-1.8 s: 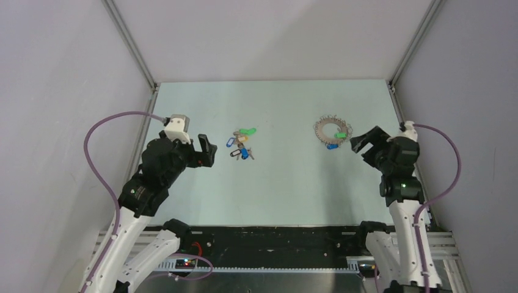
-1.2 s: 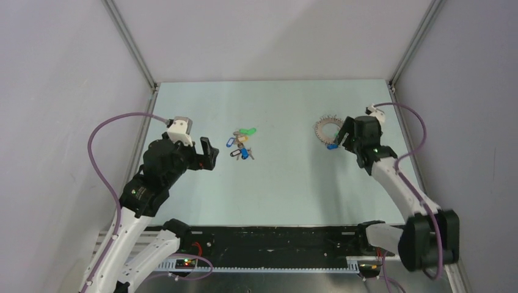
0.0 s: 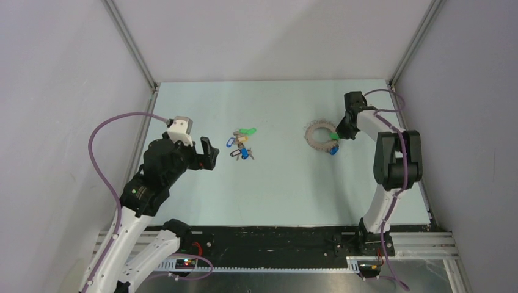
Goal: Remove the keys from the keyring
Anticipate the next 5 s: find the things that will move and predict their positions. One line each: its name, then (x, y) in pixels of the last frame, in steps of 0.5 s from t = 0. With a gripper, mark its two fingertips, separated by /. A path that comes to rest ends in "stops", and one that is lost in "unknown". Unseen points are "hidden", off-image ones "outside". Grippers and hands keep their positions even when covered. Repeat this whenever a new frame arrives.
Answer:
large metal keyring with tagged keys: (322, 135) (325, 143) (311, 143) (300, 146) (303, 142) (300, 147) (286, 164) (279, 178) (276, 182) (280, 162) (281, 147)
robot's left gripper: (193, 146)/(218, 149) (216, 151)/(238, 154) (248, 142)/(266, 153) (266, 138)/(279, 156) (278, 139)/(290, 160) (291, 146)/(291, 146) (275, 163)/(275, 163) (267, 177)/(267, 178) (267, 179)/(267, 179) (257, 160)/(262, 178) (265, 151)/(273, 167)
robot's right gripper: (341, 136)/(341, 136) (327, 127)/(327, 127) (312, 126)/(312, 126) (311, 124)/(311, 124) (307, 123)/(307, 123) (303, 128)/(304, 127) (308, 160)/(321, 145) (295, 178)/(297, 162) (282, 178)/(282, 176) (290, 162)/(290, 162) (293, 135)/(293, 134)

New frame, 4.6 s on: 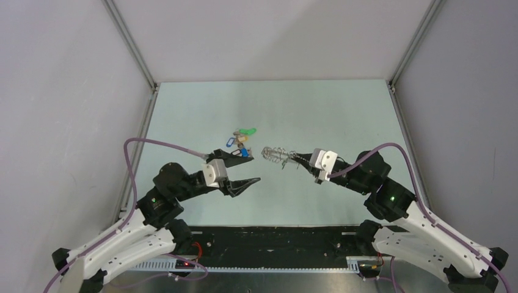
large metal keyring with tagged keys: (281, 156) (281, 145) (281, 133) (282, 129) (282, 140) (273, 155) (264, 165) (262, 169) (265, 170) (275, 163) (272, 171)
robot's left gripper: (255, 159)/(261, 177) (270, 147)/(278, 162) (281, 133)/(288, 144) (285, 138)/(285, 138) (278, 137)/(278, 137) (262, 139)/(262, 139) (266, 143)/(266, 143) (268, 146)/(268, 146) (269, 148)/(269, 148) stops
robot's right gripper: (293, 155)/(293, 155) (292, 132)/(293, 132) (292, 127)/(293, 127) (292, 126)/(293, 126) (291, 153)/(297, 142) (299, 160)/(306, 149) (293, 152)/(296, 146) (287, 156)/(289, 149) (279, 157)/(280, 152) (276, 157)/(277, 150) (274, 155)/(276, 149)

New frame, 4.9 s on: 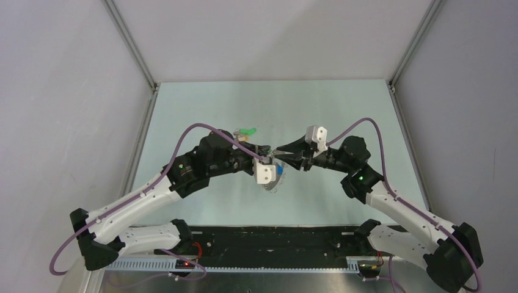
large metal keyring with tagged keys: (273, 171) (264, 173) (267, 171) (271, 169) (270, 168) (266, 170) (265, 170) (265, 174) (270, 168) (272, 161) (274, 154)
robot's left gripper: (270, 149)/(270, 149) (270, 150)/(270, 150) (269, 150)/(269, 150) (269, 149)/(269, 149) (268, 147)/(268, 147) (265, 145)/(265, 145) (264, 145)/(264, 145) (265, 149)/(265, 149) (265, 150)/(265, 150) (264, 149)/(264, 149) (267, 131)/(267, 131)
robot's right gripper: (275, 155)/(277, 148) (270, 160)/(271, 156) (270, 162)/(270, 157) (267, 160)/(268, 157) (266, 157)/(266, 157) (265, 149)/(265, 149) (265, 149)/(267, 149) (275, 151)/(277, 144) (263, 158)/(264, 147) (260, 157)/(260, 155) (273, 136)/(273, 136)

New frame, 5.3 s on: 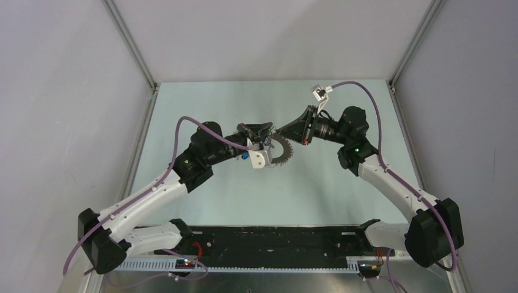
large metal keyring with tagged keys: (275, 150) (275, 152) (276, 153) (275, 156) (272, 162) (269, 166) (269, 166) (270, 166) (273, 162) (277, 156) (275, 156)
robot's left gripper: (272, 125)/(272, 125) (274, 132)/(274, 132) (272, 131)/(272, 131) (274, 136)/(274, 136) (274, 140)/(274, 140) (274, 140)/(274, 140) (274, 141)/(274, 141) (272, 140)/(272, 140) (270, 134)/(270, 134) stops
robot's right gripper: (276, 131)/(276, 131) (282, 128)/(282, 128) (282, 135)/(284, 133) (281, 139)/(283, 133) (276, 146)/(277, 140) (271, 152)/(272, 146) (269, 150)/(271, 142) (267, 146)/(267, 146) (269, 142)/(269, 142) (273, 141)/(274, 141) (271, 143)/(273, 140)

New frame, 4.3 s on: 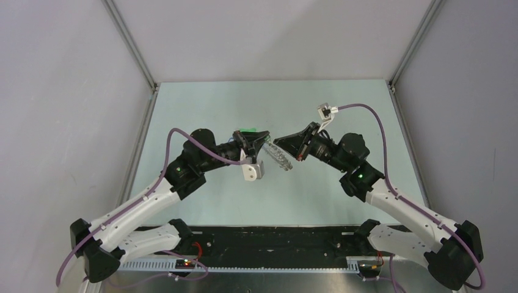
robot's right gripper: (274, 140)/(274, 140) (270, 144)/(273, 141) (272, 143)/(275, 140) (279, 137)/(282, 133) (268, 146)/(271, 141) (263, 146)/(266, 141) (266, 142)/(268, 138) (265, 142)/(267, 139) (267, 138)/(267, 138) (274, 136)/(274, 136) (280, 135)/(287, 144)

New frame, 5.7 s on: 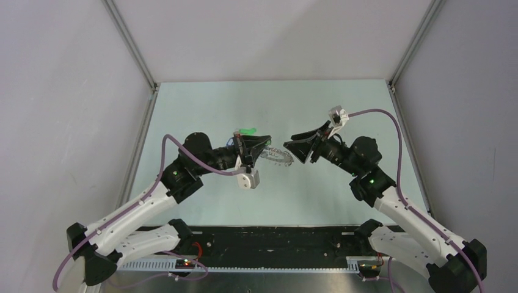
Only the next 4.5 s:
large metal keyring with tagged keys: (276, 156) (275, 161) (271, 165) (269, 166) (269, 169) (274, 164) (282, 156) (287, 151) (273, 163) (270, 165)
robot's right gripper: (285, 142)/(292, 136) (276, 144)/(280, 135) (271, 149)/(274, 141) (267, 150)/(268, 144) (266, 150)/(267, 147) (265, 147)/(265, 147) (272, 140)/(272, 140) (283, 129)/(283, 129) (285, 140)/(289, 136) (281, 149)/(285, 139)

